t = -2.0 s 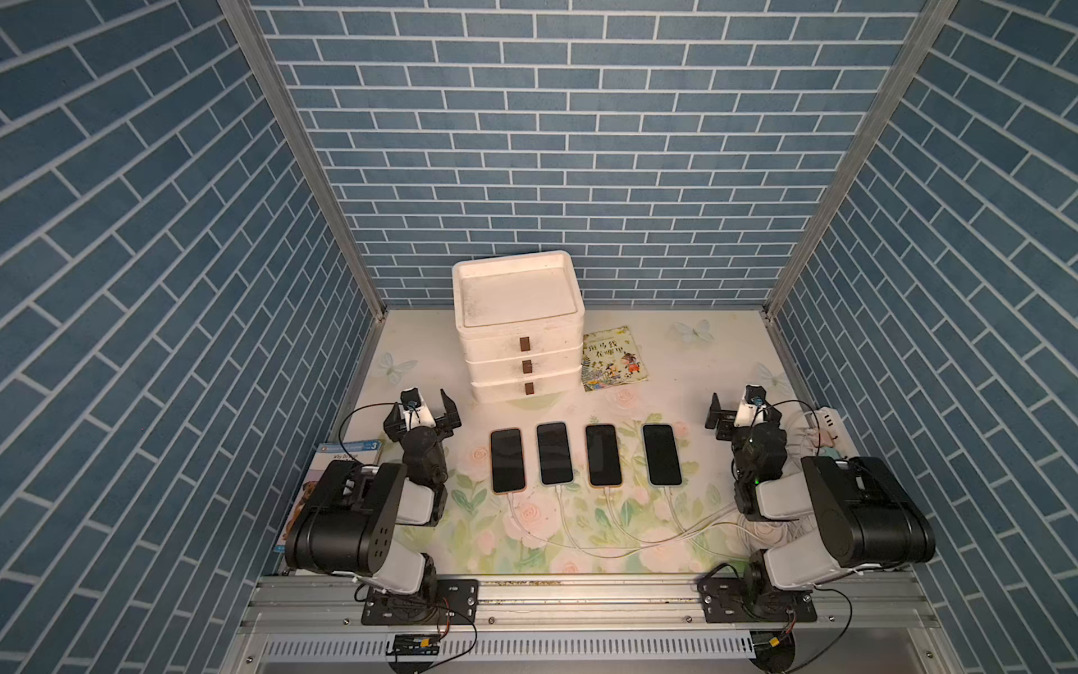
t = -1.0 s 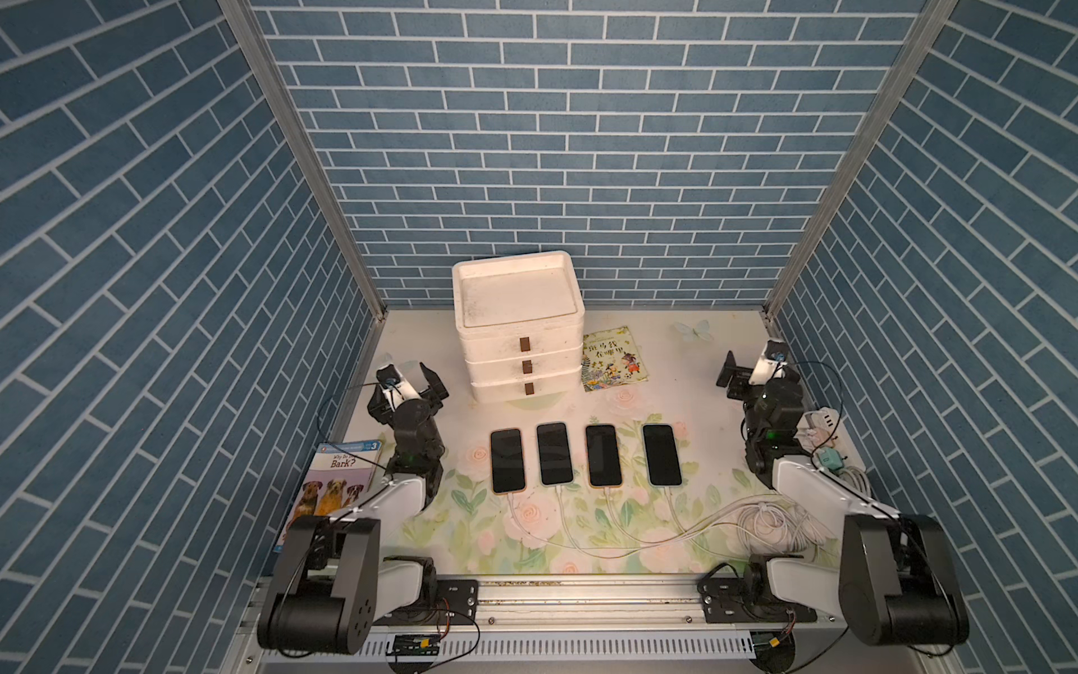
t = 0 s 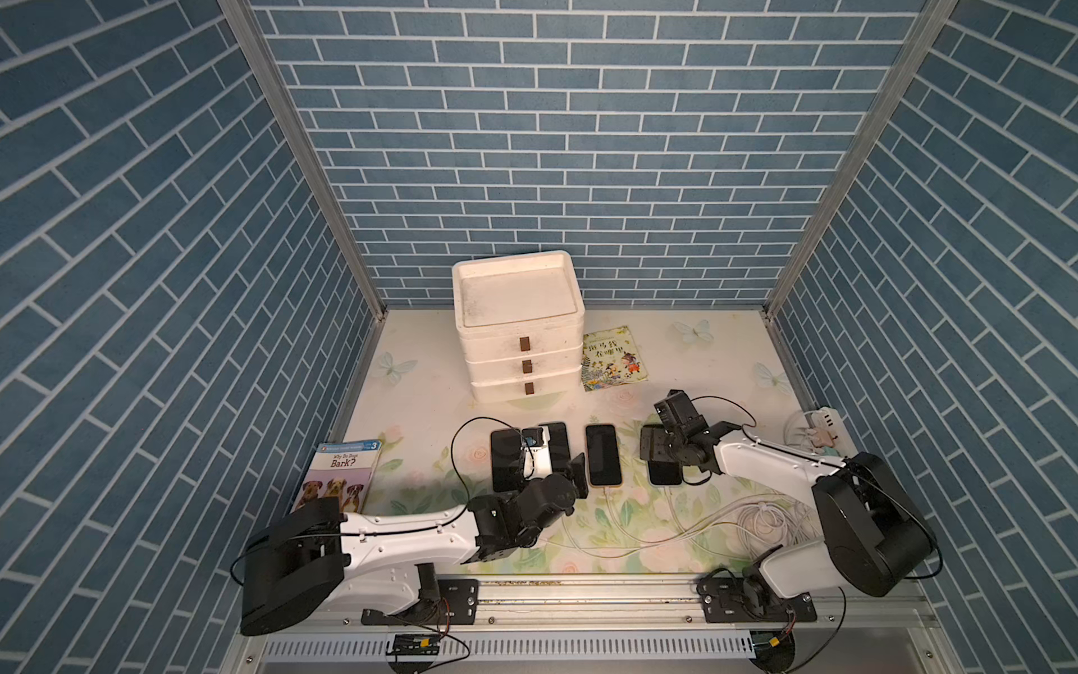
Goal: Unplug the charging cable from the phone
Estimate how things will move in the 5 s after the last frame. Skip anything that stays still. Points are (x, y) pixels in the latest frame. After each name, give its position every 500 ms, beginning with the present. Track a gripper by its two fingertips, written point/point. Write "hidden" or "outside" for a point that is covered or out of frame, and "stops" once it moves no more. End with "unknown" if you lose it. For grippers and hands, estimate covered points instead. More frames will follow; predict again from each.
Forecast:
robot's left gripper: (540, 456)/(584, 457) (549, 462)/(591, 462) (565, 462)/(602, 463) (584, 471)/(608, 475) (616, 491)/(634, 499) (649, 496)/(667, 506) (666, 504)/(679, 512) stops

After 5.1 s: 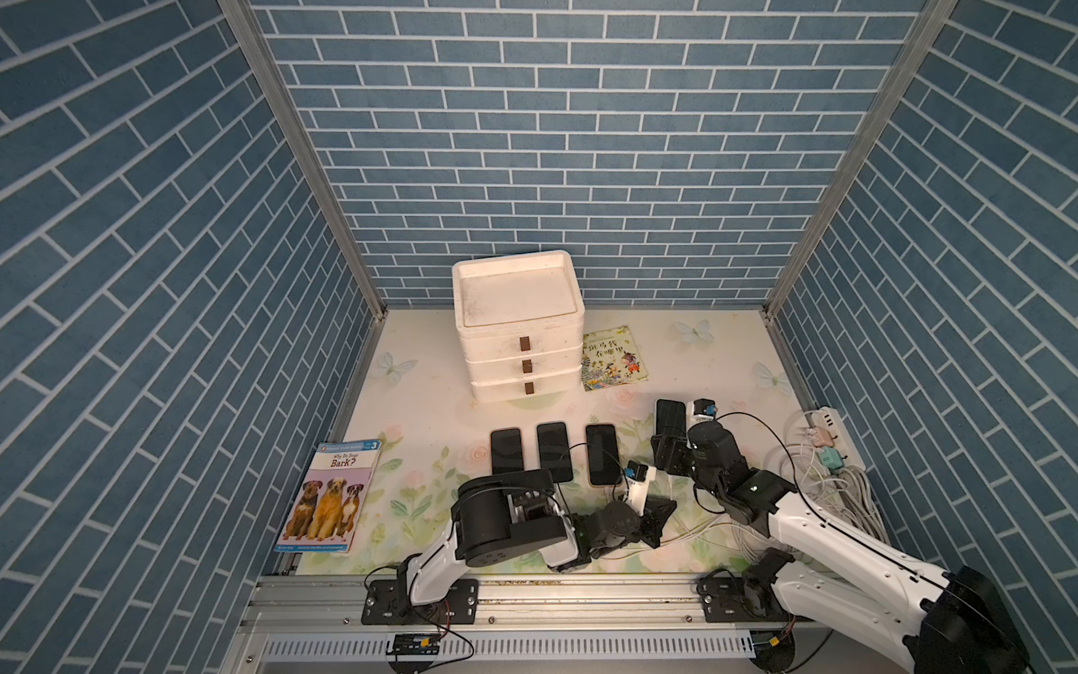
robot's left gripper: (673, 503)/(676, 504) (671, 499)/(674, 500) (651, 497)/(667, 506) (616, 459)/(646, 473) (567, 444)/(612, 454) (563, 448)/(608, 457) (569, 443)/(613, 449) (580, 442)/(621, 447) stops
robot's right gripper: (652, 439)/(683, 444) (653, 430)/(683, 435) (652, 414)/(684, 419) (651, 446)/(684, 448) (641, 448)/(672, 450) (635, 447)/(675, 448) (658, 418)/(703, 423) (646, 438)/(680, 440) (639, 458)/(669, 456) stops

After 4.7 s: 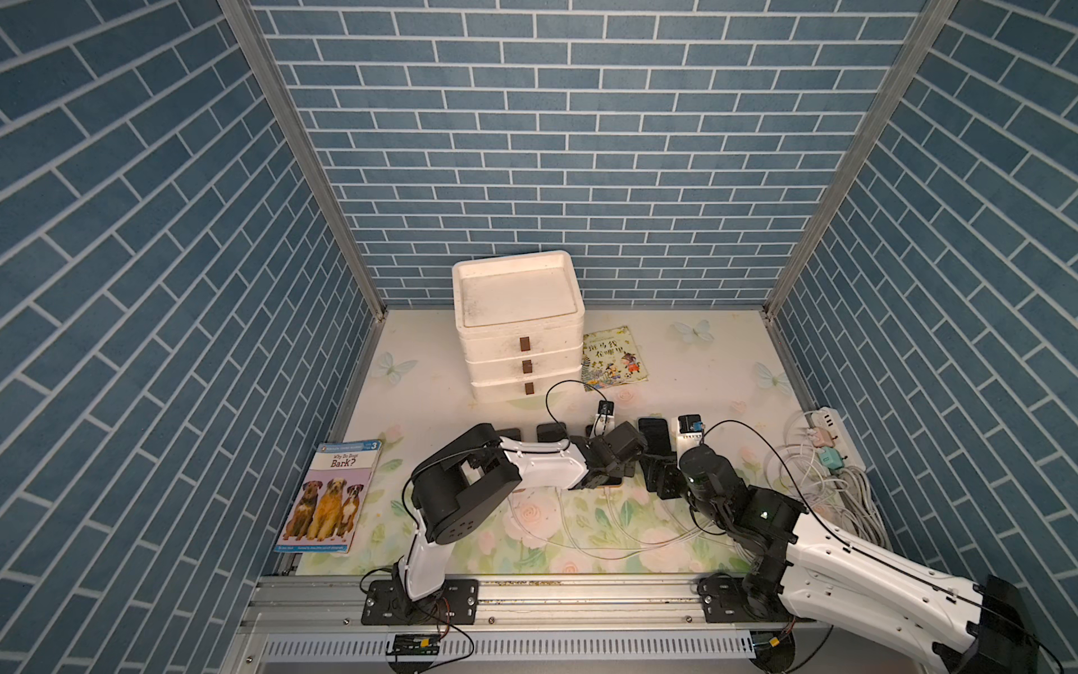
robot's left gripper: (586, 447)/(626, 453) (585, 448)/(625, 453) (585, 449)/(622, 450) (586, 449)/(619, 450) (587, 450)/(619, 451) (585, 446)/(619, 444) (585, 440)/(619, 437) (589, 437)/(623, 433) (590, 436)/(625, 432) (590, 434)/(625, 429) (591, 426)/(625, 422)
robot's right gripper: (640, 458)/(669, 455) (638, 460)/(666, 457) (641, 461)/(669, 457) (643, 463)/(671, 460) (616, 509)/(638, 497) (616, 512)/(635, 504) (607, 510)/(623, 504) stops

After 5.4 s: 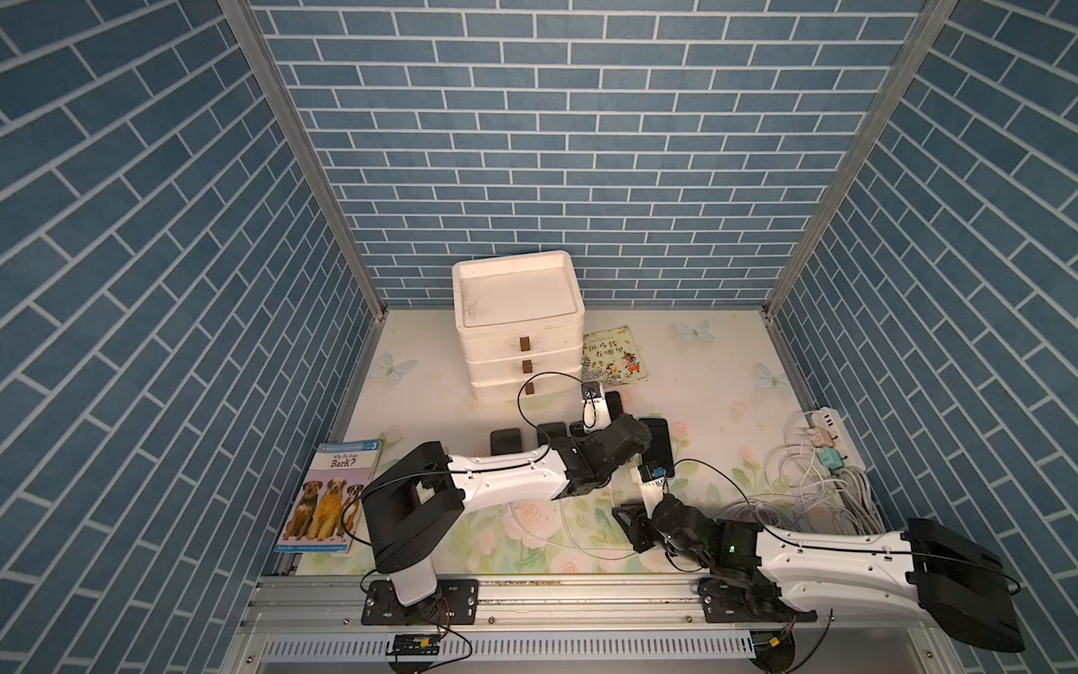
black smartphone with pink edge: (608, 426) (606, 439) (606, 449) stops
robot's left gripper: (592, 421)/(627, 416) (586, 434)/(619, 433) (589, 442)/(623, 442) (576, 420)/(620, 418) (527, 440)/(570, 437) (515, 439)/(523, 437) (524, 426)/(526, 426) (547, 443)/(580, 441) (541, 452)/(581, 451) (538, 455)/(577, 454) (539, 457)/(572, 456)
robot's right gripper: (613, 512)/(621, 509) (624, 495)/(649, 490) (636, 480)/(663, 478) (631, 480)/(660, 477) (605, 468)/(635, 463) (592, 454)/(634, 451) (618, 448)/(658, 450) stops

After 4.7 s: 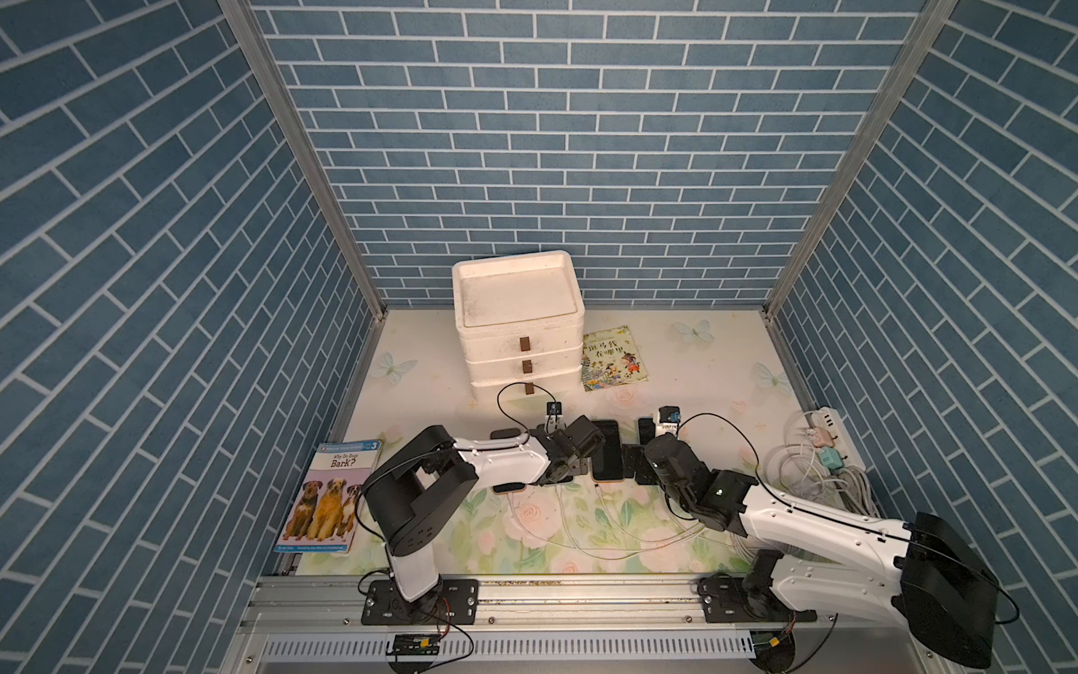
black smartphone: (554, 452) (554, 452) (555, 452) (557, 445) (556, 436) stops
robot's left gripper: (538, 457)/(575, 456) (540, 457)/(572, 455) (541, 456)/(573, 454) (543, 451)/(575, 448) (541, 442)/(574, 437) stops
robot's right gripper: (623, 447)/(660, 448) (624, 445)/(661, 446) (605, 461)/(636, 456) (595, 478)/(621, 465) (583, 495)/(606, 477) (578, 500)/(599, 483) (577, 500)/(597, 484) (580, 497)/(597, 483) (571, 495)/(586, 483) (565, 492)/(575, 485) (562, 491)/(569, 486)

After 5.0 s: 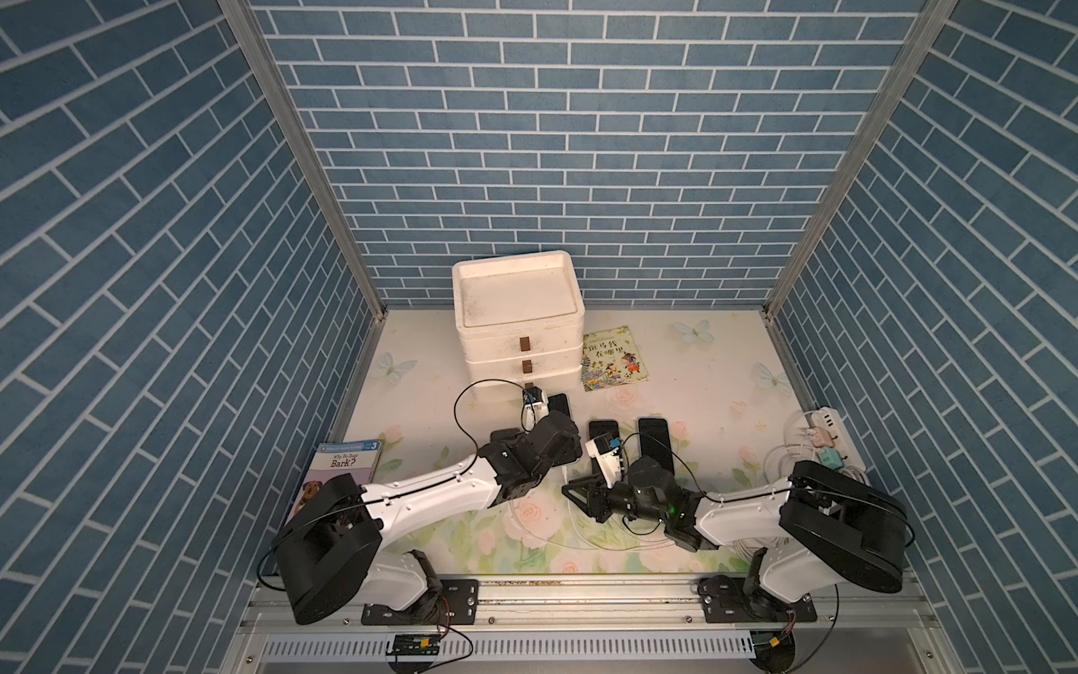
robot's left gripper: (544, 435)/(576, 429) (541, 435)/(573, 428) (534, 431)/(565, 423) (528, 429)/(559, 419) (537, 439)/(570, 435) (542, 445)/(574, 445) (537, 450)/(569, 449) (533, 441)/(566, 440) (526, 447)/(558, 446) (540, 452)/(572, 451) (531, 449)/(573, 447)
robot's right gripper: (562, 491)/(569, 486) (564, 489)/(565, 488) (564, 489)/(565, 488) (566, 496)/(570, 493) (571, 485)/(589, 475) (605, 465)/(627, 460) stops

